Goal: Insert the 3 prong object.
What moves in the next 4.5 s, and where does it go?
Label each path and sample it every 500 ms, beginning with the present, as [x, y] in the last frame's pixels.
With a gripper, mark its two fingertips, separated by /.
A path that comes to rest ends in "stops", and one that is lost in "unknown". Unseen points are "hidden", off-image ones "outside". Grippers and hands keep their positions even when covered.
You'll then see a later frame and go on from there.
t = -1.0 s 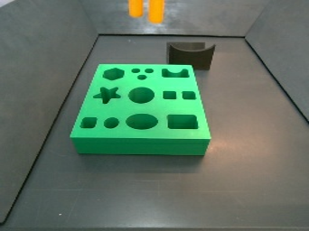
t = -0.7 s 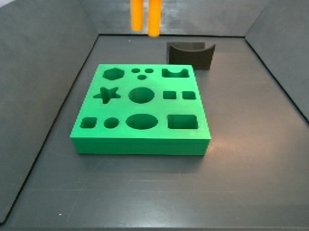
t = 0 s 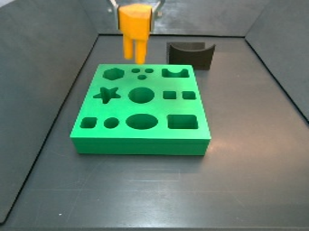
orange three-prong peg: [135, 30] [138, 43] [141, 48] [142, 50] [142, 54] [142, 57] [141, 60] [141, 60] [141, 60] [138, 65]
green shape-sorter board: [142, 108] [142, 108] [143, 108] [142, 108] [139, 108] [137, 108] [135, 109] stops
gripper: [144, 30]/[126, 28] [144, 43]/[127, 41] [149, 48]/[132, 46] [148, 52]/[133, 46] [149, 57]/[136, 52] [148, 62]/[135, 56] [147, 66]/[135, 60] [148, 66]/[135, 60] [148, 66]/[136, 61] [145, 70]/[133, 64]

